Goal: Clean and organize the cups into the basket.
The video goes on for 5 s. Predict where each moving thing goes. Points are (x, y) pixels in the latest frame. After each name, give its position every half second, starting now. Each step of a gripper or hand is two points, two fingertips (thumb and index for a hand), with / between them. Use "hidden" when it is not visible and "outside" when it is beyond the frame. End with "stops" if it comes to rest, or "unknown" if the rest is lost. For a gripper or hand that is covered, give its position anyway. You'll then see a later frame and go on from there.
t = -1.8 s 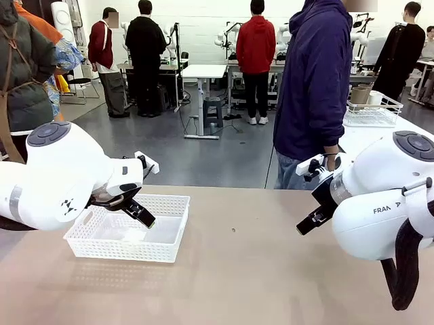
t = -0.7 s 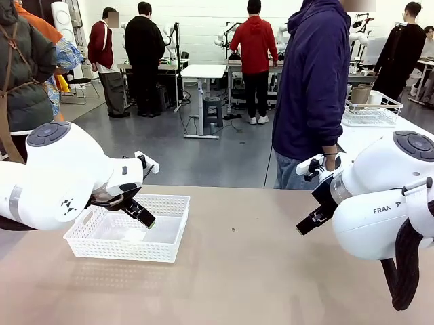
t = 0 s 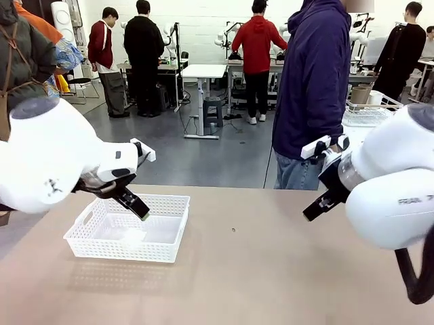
brown cup: (358, 99) hidden hidden hidden hidden hidden hidden hidden (359, 70) hidden hidden
blue cloth: hidden hidden hidden hidden hidden (382, 106) (378, 99) (374, 93) (371, 94) stops
hand on the right: (334, 165)/(331, 172) outside outside outside outside (414, 61)/(418, 66) (405, 55)/(412, 60) (396, 53)/(407, 56) (389, 58)/(404, 59) (387, 63)/(399, 64) (382, 62)/(390, 62)
hand on the left: outside outside outside outside outside (377, 68)/(381, 73) (374, 64)/(379, 70) (369, 62)/(374, 68) (366, 63)/(372, 68) (367, 64)/(373, 68) (362, 65)/(368, 70)
robot's left gripper: (144, 217)/(123, 201) (121, 204)/(99, 184) (121, 205)/(99, 185) (108, 185)/(93, 186) (54, 141)/(61, 170) (15, 151)/(23, 181) outside stops
robot's right gripper: (332, 201)/(307, 217) (355, 181)/(325, 203) (357, 182)/(326, 204) (368, 180)/(341, 179) (415, 182)/(416, 154) outside outside outside stops

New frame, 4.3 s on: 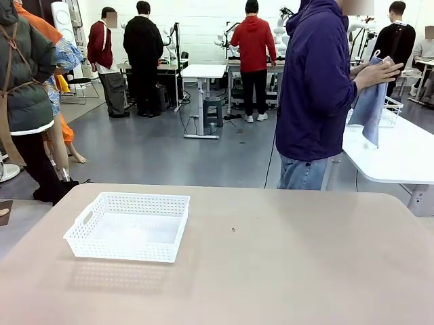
brown cup: hidden hidden hidden (357, 71) (351, 81) (353, 107) (378, 163) (348, 231) stops
blue cloth: (370, 100) (369, 97) (368, 94) (363, 99) (354, 112) (352, 117) (359, 120) (357, 124) (353, 121) (348, 116) (345, 113)
hand on the right: (389, 63)/(403, 65) (384, 62)/(394, 63) (378, 61)/(385, 60) (377, 65)/(382, 68) (376, 78)/(382, 84) (374, 96)/(379, 101) (392, 144)/(381, 162) (367, 202)/(349, 220) (366, 171)/(361, 188) (374, 122)/(374, 130) (362, 104)/(364, 110)
hand on the left: (369, 64)/(375, 68) (364, 65)/(370, 69) (359, 66)/(365, 70) (356, 66)/(361, 71) outside outside (362, 97)/(367, 102) (357, 100)/(363, 103) (353, 94)/(358, 97) (349, 88)/(354, 90) (347, 85)/(353, 88)
robot's left gripper: outside outside outside outside outside outside outside outside outside (20, 157)/(17, 175) (78, 180)/(60, 191)

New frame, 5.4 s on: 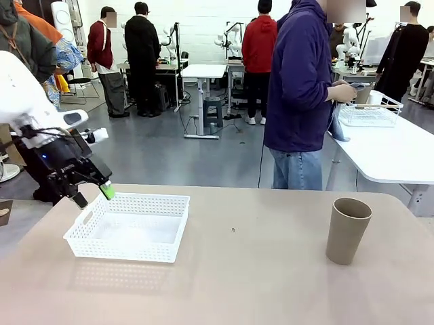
blue cloth: (342, 112) (346, 113) (355, 116) (363, 116) (370, 107) (377, 95) (377, 86) (377, 87) (378, 91) (379, 96) (379, 100)
hand on the right: (353, 89)/(357, 94) (366, 86)/(367, 93) (371, 91)/(374, 97) (377, 91)/(375, 97) (375, 81)/(375, 88) (378, 71)/(383, 75) (373, 72)/(381, 76) (375, 76)/(384, 81) (379, 75)/(386, 82) (382, 73)/(388, 81) (384, 70)/(390, 81)
hand on the left: (346, 83)/(351, 87) outside (361, 87)/(367, 90) outside (372, 70)/(379, 66) (364, 67)/(369, 64) (359, 67)/(365, 68) outside outside outside outside
robot's left gripper: (109, 198)/(85, 207) (103, 210)/(75, 209) (97, 210)/(69, 207) (94, 210)/(66, 207) (90, 213)/(62, 209) (90, 213)/(62, 209) (90, 213)/(62, 209) (90, 216)/(62, 211) (87, 223)/(60, 216) stops
robot's right gripper: outside outside outside outside (416, 242)/(433, 266) (398, 244)/(414, 267) (397, 243)/(412, 265) (393, 237)/(406, 260) (374, 224)/(382, 248) (355, 231)/(362, 253) (347, 231)/(353, 253)

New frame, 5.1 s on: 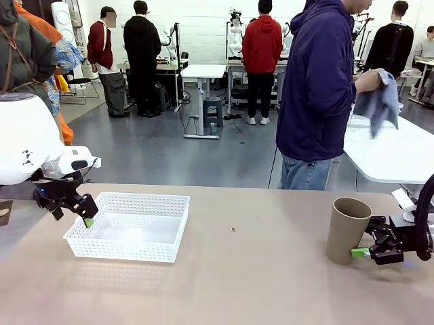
white plastic basket: (129, 227) (129, 227) (129, 227) (129, 227) (130, 227) (131, 229) (143, 227) (163, 221) (189, 222) (218, 223) (236, 224)
brown cup: (348, 231) (348, 231) (342, 230) (341, 232) (341, 232) (340, 232) (351, 220) (370, 202) (398, 170) (406, 161) (407, 160)
hand on the right: (378, 71)/(384, 79) (367, 68)/(374, 78) (375, 74)/(378, 82) (377, 77)/(380, 83) (376, 78)/(379, 85) (377, 78)/(379, 84) stops
hand on the left: outside outside (364, 72)/(370, 75) (363, 78)/(369, 80) outside (359, 81)/(365, 83) (359, 81)/(365, 83) (359, 80)/(365, 82) outside (363, 78)/(372, 74) (363, 78)/(374, 73)
robot's left gripper: (88, 225)/(61, 218) (87, 230)/(59, 222) (88, 233)/(61, 226) (81, 237)/(74, 236) (79, 237)/(77, 236) (79, 235)/(77, 235) (83, 234)/(82, 234) (114, 234)/(112, 234) (141, 233)/(139, 233) (167, 230)/(165, 230) (191, 233)/(189, 233)
robot's right gripper: (345, 231)/(352, 253) (335, 231)/(342, 252) (328, 229)/(337, 250) (325, 237)/(327, 242) (325, 233)/(331, 246) (325, 233)/(331, 247) (329, 228)/(337, 245) (351, 201)/(359, 218) (376, 170)/(386, 187) (387, 160)/(397, 176) (385, 162)/(395, 178)

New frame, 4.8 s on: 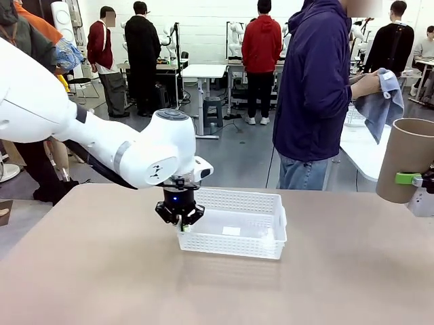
white plastic basket: (233, 223) (240, 225) stops
brown cup: (407, 160) (407, 160) (362, 151) (320, 161) (295, 189) (291, 195) (283, 191) (266, 194) (257, 205) (258, 216) (259, 220)
blue cloth: (379, 103) (376, 93) (370, 96) (366, 98) hidden hidden hidden hidden hidden hidden hidden
hand on the right: (378, 75)/(384, 84) (373, 73)/(380, 82) (370, 79)/(376, 86) (368, 83)/(374, 88) outside outside outside outside outside outside outside
robot's left gripper: (182, 231)/(180, 231) (190, 232)/(188, 232) stops
robot's right gripper: (385, 162)/(395, 178) (385, 162)/(395, 178) (361, 145)/(368, 160) (314, 173)/(316, 190) (292, 200)/(294, 217) (291, 199)/(293, 216) (289, 196)/(290, 213) (264, 197)/(263, 215) (259, 205)/(258, 222) (258, 222)/(258, 238) (261, 226)/(260, 242)

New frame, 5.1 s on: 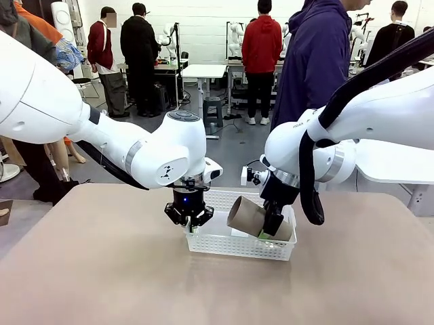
brown cup: (260, 221) (258, 225) (259, 231) (260, 231) (260, 228) (259, 226) (259, 225) (259, 227) (260, 230) stops
green cup: hidden hidden hidden hidden hidden hidden (361, 105) (362, 168) (358, 212) (355, 224) (355, 224)
blue cloth: hidden (374, 96) (375, 94) (375, 94) hidden hidden (367, 100) (364, 107) (363, 110) (361, 107) (353, 104)
hand on the right: outside (372, 83)/(376, 89) (372, 82)/(376, 89) (371, 82)/(376, 88) outside outside (383, 87)/(383, 96) (380, 142)/(372, 157) (372, 181)/(362, 197) (382, 145)/(378, 155) (373, 94)/(372, 104)
hand on the left: outside outside outside outside outside outside outside (367, 93)/(381, 82) (366, 92)/(380, 81) (364, 87)/(377, 78) (355, 82)/(366, 76)
robot's right gripper: (261, 225)/(260, 241) (260, 230)/(260, 245) (261, 229)/(261, 246) (263, 217)/(263, 233) (298, 169)/(298, 188) (366, 196)/(373, 220) (414, 210)/(424, 234) stops

